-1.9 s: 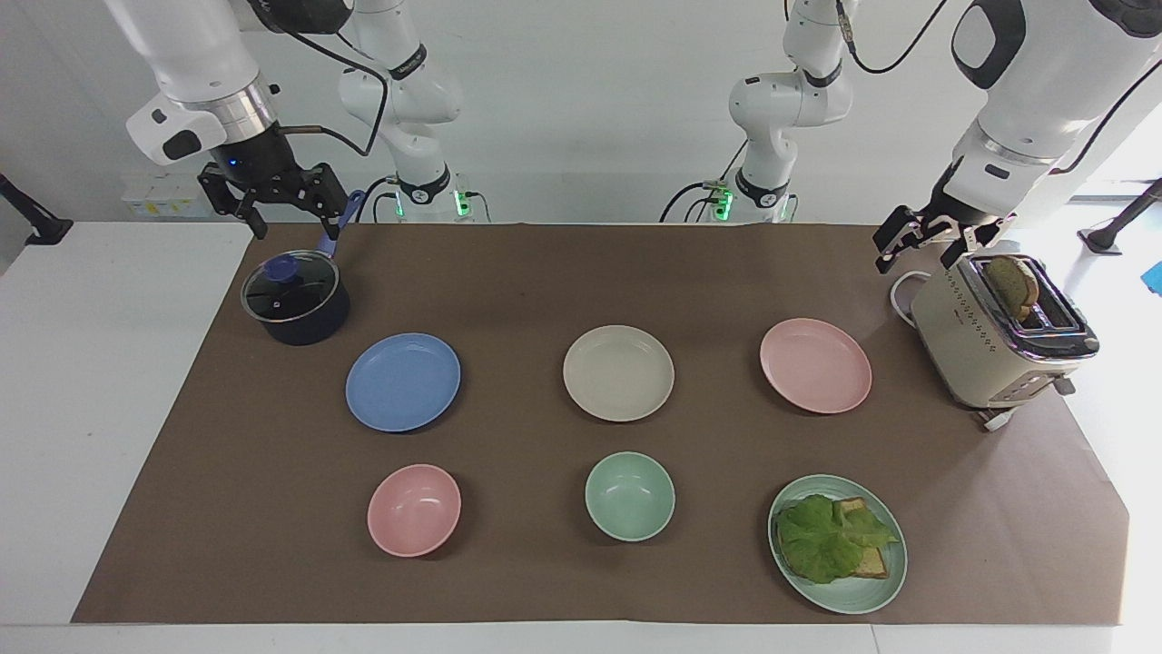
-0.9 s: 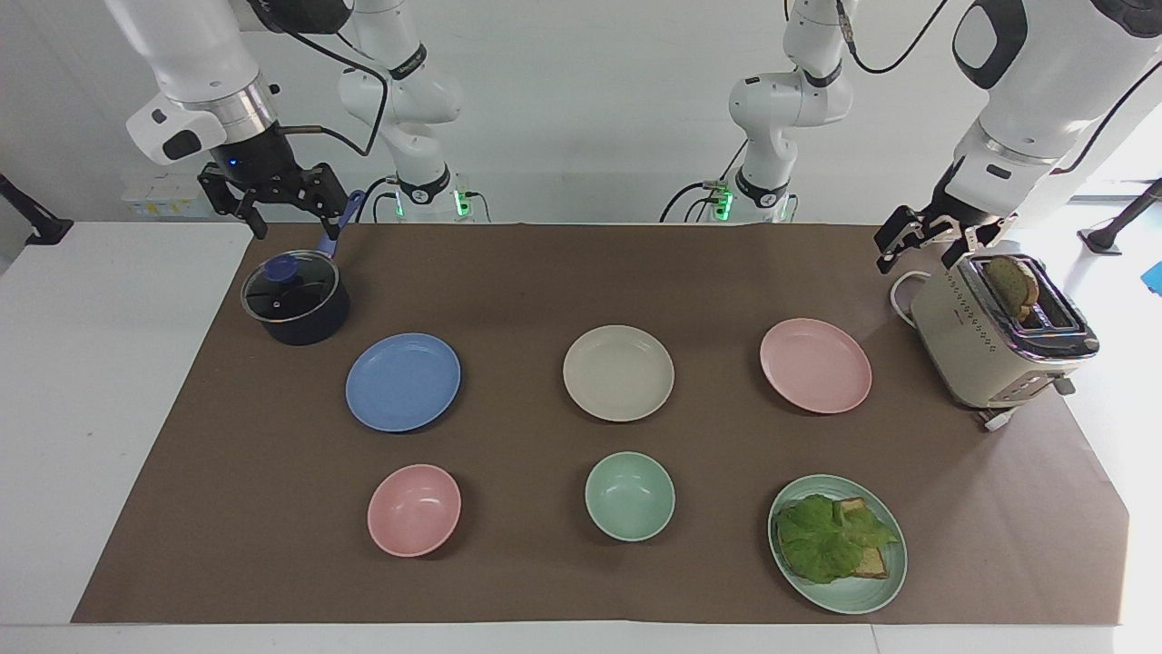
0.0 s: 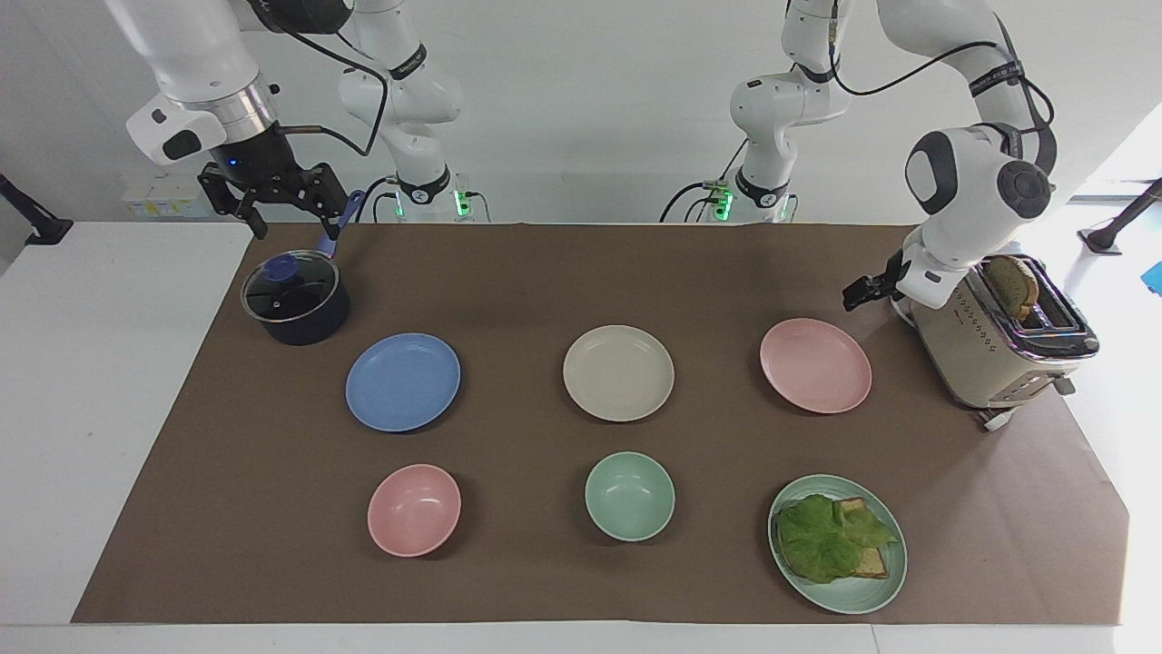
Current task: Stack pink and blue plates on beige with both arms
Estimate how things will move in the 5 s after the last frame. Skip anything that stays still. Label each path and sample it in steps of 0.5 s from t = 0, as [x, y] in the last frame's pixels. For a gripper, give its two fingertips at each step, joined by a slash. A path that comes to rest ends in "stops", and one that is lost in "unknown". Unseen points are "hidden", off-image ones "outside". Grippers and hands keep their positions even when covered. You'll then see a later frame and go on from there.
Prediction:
pink plate: [815, 365] [815, 365] [815, 365] [808, 358] [773, 324] [683, 328] [621, 349] [619, 369] stops
robot's left gripper: [850, 307]/[894, 297] [835, 337]/[875, 326] [838, 344]/[860, 335] [848, 336]/[851, 334] [829, 297]/[831, 297] [697, 294]/[699, 294] [667, 329]/[674, 328] [667, 329]/[709, 320] [822, 307]/[874, 304] [875, 247]/[936, 248] [877, 238]/[939, 239]
robot's right gripper: [265, 234]/[333, 235] [265, 234]/[333, 235] [265, 234]/[333, 235] [265, 234]/[333, 235] [265, 234]/[333, 235] [265, 234]/[332, 235] [254, 235]/[321, 237] [252, 275]/[316, 279] [284, 353]/[341, 352] [310, 387]/[363, 382] [335, 402]/[358, 400]

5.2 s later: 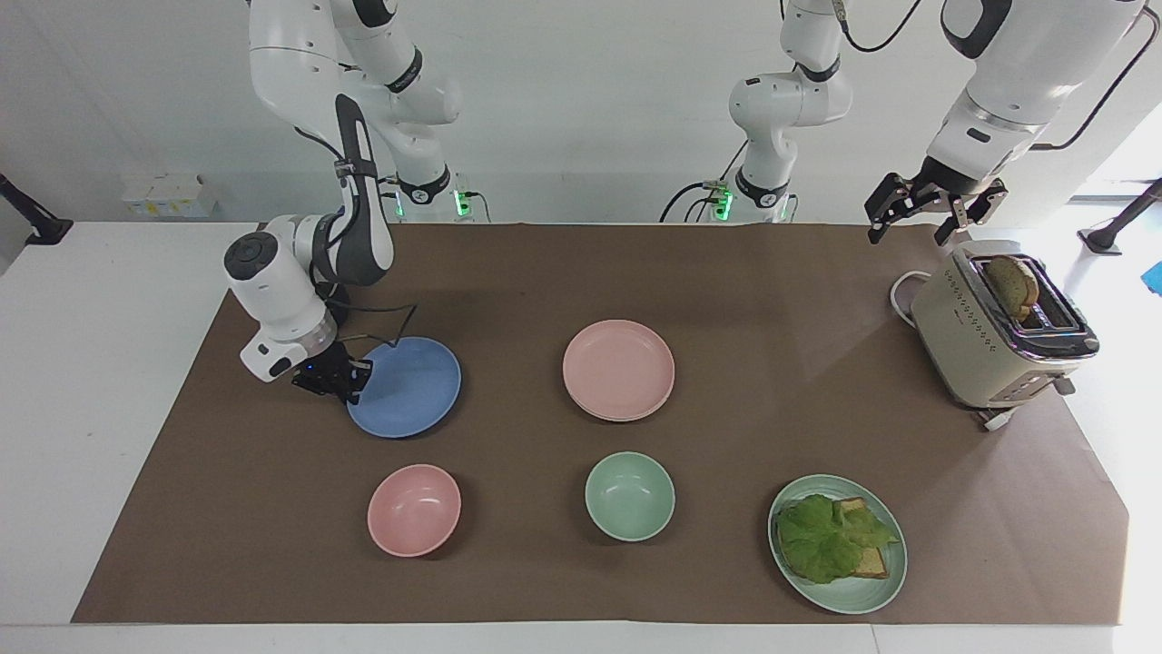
blue plate: [403, 387] [410, 394] [434, 367] [525, 355] [597, 352] [617, 365] stops
robot's right gripper: [346, 401]/[355, 401] [355, 399]/[358, 399] [374, 372]/[376, 372] [461, 356]/[463, 356] [541, 350]/[544, 350] [563, 362]/[565, 362] [561, 361]/[572, 361] [526, 360]/[575, 359] [398, 312]/[452, 322] [311, 227]/[371, 239] [276, 223]/[341, 234]

